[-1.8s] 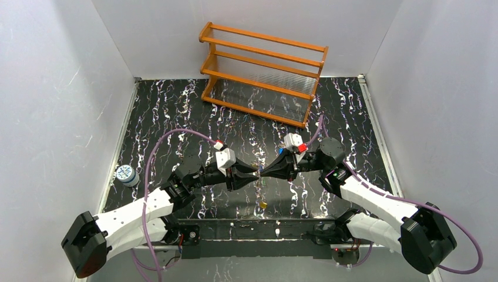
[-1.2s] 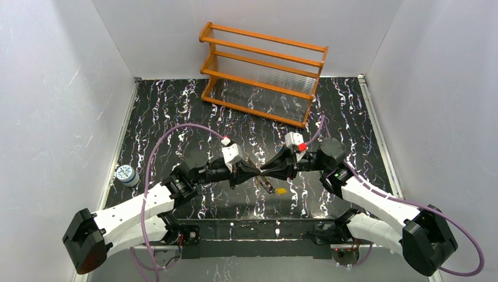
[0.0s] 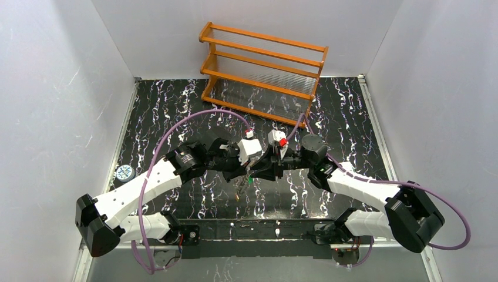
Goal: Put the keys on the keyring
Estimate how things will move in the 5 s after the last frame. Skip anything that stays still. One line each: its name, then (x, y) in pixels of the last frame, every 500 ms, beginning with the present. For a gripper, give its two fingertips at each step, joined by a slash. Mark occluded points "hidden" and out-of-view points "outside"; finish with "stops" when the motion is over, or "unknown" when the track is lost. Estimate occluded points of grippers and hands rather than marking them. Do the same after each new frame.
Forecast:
large metal keyring: (244, 183) (247, 184) (248, 184) (249, 185) (249, 185) (249, 186) (251, 184) (257, 189) (251, 194) stops
green-tagged key: (251, 180) hidden hidden hidden hidden (256, 182) (257, 182) (261, 185) (255, 188) (252, 189) (250, 190)
yellow-tagged key: (237, 196) (248, 199) (250, 201) (247, 201) (243, 202) (240, 202) (245, 203) (257, 209) (253, 210) stops
robot's left gripper: (247, 172)/(247, 173) (247, 172)/(247, 174) (242, 163)/(246, 172) (247, 170)/(249, 175) (250, 173)/(250, 175) (250, 177)/(251, 180) (241, 168)/(245, 178) (214, 157)/(233, 173) (208, 155)/(231, 164) (210, 163)/(233, 167) (216, 176)/(235, 175)
robot's right gripper: (250, 174)/(249, 168) (247, 172)/(247, 172) (251, 170)/(251, 170) (252, 173)/(252, 173) (252, 173)/(252, 173) (252, 171)/(252, 171) (252, 172)/(252, 172) (259, 179)/(259, 179) (248, 182)/(248, 182) (242, 183)/(245, 170) (252, 166)/(265, 155)

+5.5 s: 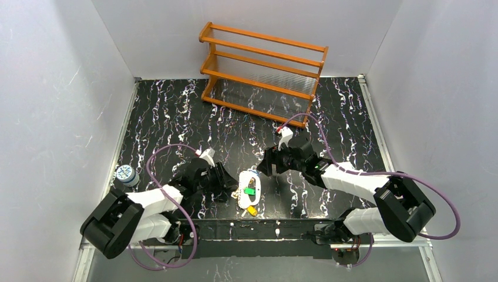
robot's left gripper: (232, 184)/(237, 182) (238, 184)/(240, 183) (240, 183)/(241, 183) (236, 183)/(240, 182) (241, 184)/(244, 183) (239, 184)/(243, 183) (241, 181)/(242, 180) (236, 177)/(242, 176) (233, 183)/(240, 182) (227, 177)/(234, 177) (222, 175)/(230, 174)
robot's right gripper: (257, 167)/(271, 161) (257, 169)/(269, 164) (257, 169)/(269, 165) (257, 169)/(269, 164) (257, 168)/(269, 163) (256, 168)/(268, 163) (256, 169)/(268, 164) (256, 169)/(268, 164) (252, 173)/(263, 167) (250, 176)/(256, 172) (247, 197)/(252, 192)

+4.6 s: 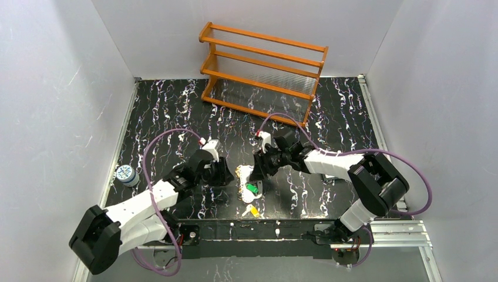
robot's right gripper: (250, 179)/(255, 174) (247, 196)/(252, 192) (243, 189)/(248, 185) (242, 180)/(245, 178) (241, 180)/(246, 177) (235, 177)/(239, 173) (238, 180)/(240, 178) (239, 181)/(240, 180) (240, 182)/(241, 181) (240, 182)/(240, 182) (240, 176)/(240, 176)

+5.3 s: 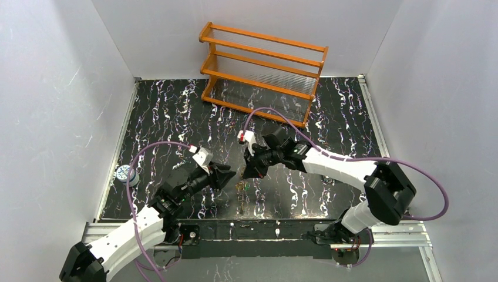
yellow-tagged key: (241, 210) (246, 209) (251, 210) (251, 210) (251, 209) (251, 207) (252, 205) (252, 204) (250, 204) (252, 204) (248, 203)
robot's left gripper: (231, 167)/(235, 171) (239, 172)/(242, 177) (242, 174)/(245, 179) (240, 173)/(243, 179) (245, 180)/(246, 183) (244, 178)/(245, 180) (243, 177)/(243, 178) (244, 177)/(245, 179) (245, 178)/(245, 179) (241, 170)/(243, 175) (242, 169)/(245, 177)
robot's right gripper: (242, 176)/(242, 176) (243, 177)/(243, 177) (244, 180)/(244, 180) (244, 179)/(244, 179) (244, 180)/(244, 180) (247, 174)/(248, 164) (251, 181)/(251, 174) (247, 178)/(247, 173) (246, 179)/(246, 179) (247, 176)/(247, 176) (251, 177)/(251, 177)

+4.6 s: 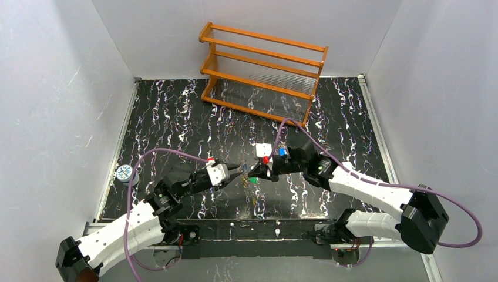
robot's left gripper: (240, 166)/(242, 172) (244, 170)/(246, 178) (250, 174)/(251, 177) (251, 176)/(251, 178) (248, 174)/(248, 176) (243, 172)/(244, 173) (243, 170)/(243, 171) (242, 170)/(243, 172) (243, 171)/(243, 172) (243, 171)/(244, 173) (238, 163)/(245, 180)
robot's right gripper: (248, 175)/(248, 175) (251, 177)/(251, 177) (252, 178)/(252, 178) (252, 178)/(252, 178) (253, 175)/(254, 163) (250, 168)/(250, 167) (247, 176)/(247, 173) (250, 175)/(250, 163) (246, 174)/(245, 168) stops

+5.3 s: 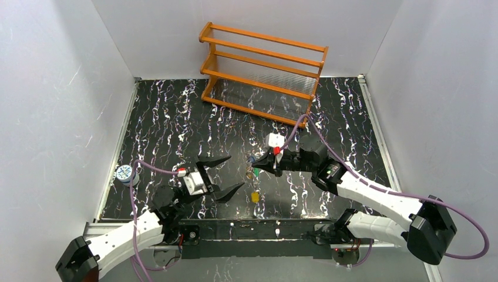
large metal keyring: (252, 176) (276, 156) (299, 137) (307, 139) (311, 140) (304, 146) (295, 152) (291, 155) stops
green-tagged key: (256, 172) (281, 155) (307, 138) (316, 139) (321, 141) (313, 145) (303, 150) (298, 153) stops
yellow-tagged key: (254, 197) (271, 170) (289, 145) (295, 145) (298, 145) (292, 152) (285, 161) (281, 163) stops
blue-tagged key: hidden hidden (282, 153) hidden hidden hidden hidden hidden (239, 175) stops
robot's left gripper: (231, 156)/(244, 181) (224, 148)/(244, 162) (256, 146)/(273, 155) (279, 141)/(292, 149) (275, 149)/(279, 151) (240, 169)/(248, 173) (238, 164)/(251, 166) (245, 170)/(252, 174) (245, 170)/(251, 173) stops
robot's right gripper: (251, 164)/(251, 164) (277, 139)/(277, 139) (308, 128)/(308, 128) (325, 129)/(325, 129) (324, 130)/(324, 130) (313, 132)/(313, 132) (302, 140)/(302, 140) (299, 143)/(299, 143) stops

